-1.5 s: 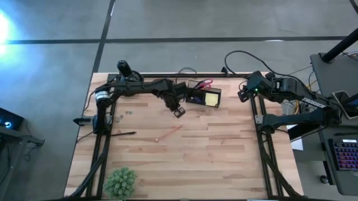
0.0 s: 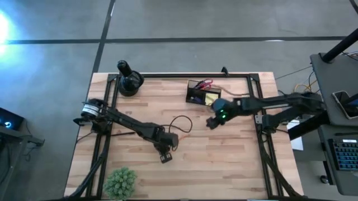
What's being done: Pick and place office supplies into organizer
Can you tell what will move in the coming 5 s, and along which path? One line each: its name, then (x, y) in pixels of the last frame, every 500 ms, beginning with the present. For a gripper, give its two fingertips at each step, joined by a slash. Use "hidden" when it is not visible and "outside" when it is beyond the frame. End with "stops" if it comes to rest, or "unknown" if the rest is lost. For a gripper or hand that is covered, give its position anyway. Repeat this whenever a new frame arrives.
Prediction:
robot's left gripper: (168, 153)/(168, 153) (167, 142)/(167, 142) (159, 136)/(159, 136) (160, 137)/(160, 137) (160, 137)/(160, 137) (159, 137)/(159, 137) (159, 137)/(159, 137) (159, 137)/(159, 137) (159, 137)/(159, 137) (159, 132)/(159, 132) (158, 132)/(159, 137)
robot's right gripper: (207, 125)/(210, 124) (191, 129)/(191, 129) (188, 127)/(188, 127) (188, 124)/(188, 124) (185, 125)/(185, 125) (186, 127)/(186, 127) (188, 129)/(188, 129) stops

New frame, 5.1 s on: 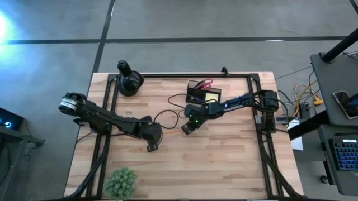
robot's left gripper: (157, 133)/(158, 138) (158, 133)/(159, 136) (159, 134)/(160, 135) (160, 134)/(160, 135) (161, 133)/(161, 133) (166, 105)/(166, 106) (170, 76)/(170, 76) (172, 75)/(171, 75) (177, 78)/(177, 78) (185, 78)/(183, 80) (185, 70)/(183, 74)
robot's right gripper: (187, 130)/(187, 129) (187, 129)/(187, 129) (187, 130)/(187, 130) (187, 130)/(187, 130) (191, 119)/(191, 119) (230, 93)/(230, 93) (233, 92)/(234, 91) (230, 95)/(231, 94) stops

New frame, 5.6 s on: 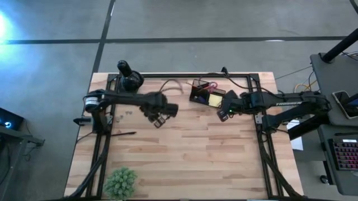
robot's left gripper: (147, 111)/(150, 114) (126, 123)/(131, 123) (130, 119)/(134, 122) (124, 114)/(128, 116) (129, 112)/(133, 110) (130, 111)/(134, 109) (131, 115)/(134, 112) (129, 114)/(132, 110) (130, 112)/(131, 110) (135, 109)/(136, 108) (158, 97)/(159, 97)
robot's right gripper: (225, 107)/(226, 106) (195, 121)/(198, 116) (190, 116)/(192, 111) (194, 117)/(196, 112) (193, 113)/(196, 108) (193, 107)/(196, 103) (192, 106)/(194, 101) (191, 106)/(193, 101) (191, 107)/(193, 102) (192, 104)/(195, 100) (215, 94)/(219, 91)

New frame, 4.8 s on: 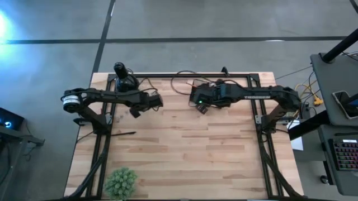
robot's left gripper: (148, 103)/(149, 103) (173, 89)/(174, 89) (197, 88)/(198, 88) (203, 94)/(204, 94) (196, 94)/(197, 94) (195, 95)/(196, 96) (194, 94)/(197, 96) (196, 91)/(200, 93) (189, 92)/(194, 94) (150, 126)/(153, 131) (134, 134)/(135, 139)
robot's right gripper: (204, 97)/(207, 93) (233, 93)/(237, 90) (241, 100)/(246, 98) (242, 101)/(247, 99) (243, 99)/(248, 97) (243, 99)/(248, 97) (243, 99)/(248, 97) (243, 99)/(248, 97) (242, 99)/(247, 96) (234, 103)/(238, 99) (234, 103)/(237, 100)

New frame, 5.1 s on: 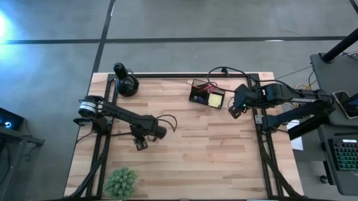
black pen: (123, 134) (123, 134) (123, 134) (146, 127) (169, 119) (191, 100) hidden hidden hidden hidden (199, 88)
robot's left gripper: (134, 134)/(136, 139) (129, 132)/(130, 138) (128, 133)/(128, 137) (130, 134)/(130, 134) (165, 126)/(165, 126) (196, 93)/(196, 93) (207, 80)/(207, 80) (209, 77)/(210, 77) (204, 80)/(204, 81) (200, 85)/(203, 90) (147, 105)/(153, 108)

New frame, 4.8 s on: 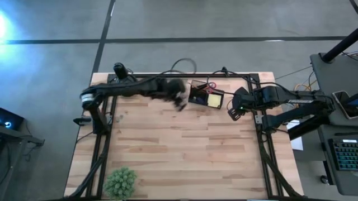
robot's left gripper: (177, 91)/(182, 96) (142, 117)/(148, 117) (122, 117)/(127, 114) (126, 109)/(131, 107) (127, 110)/(132, 108) (128, 112)/(131, 111) (127, 112)/(131, 112) (128, 113)/(130, 113) (136, 110)/(138, 110) (176, 90)/(177, 91) (200, 83)/(201, 84)

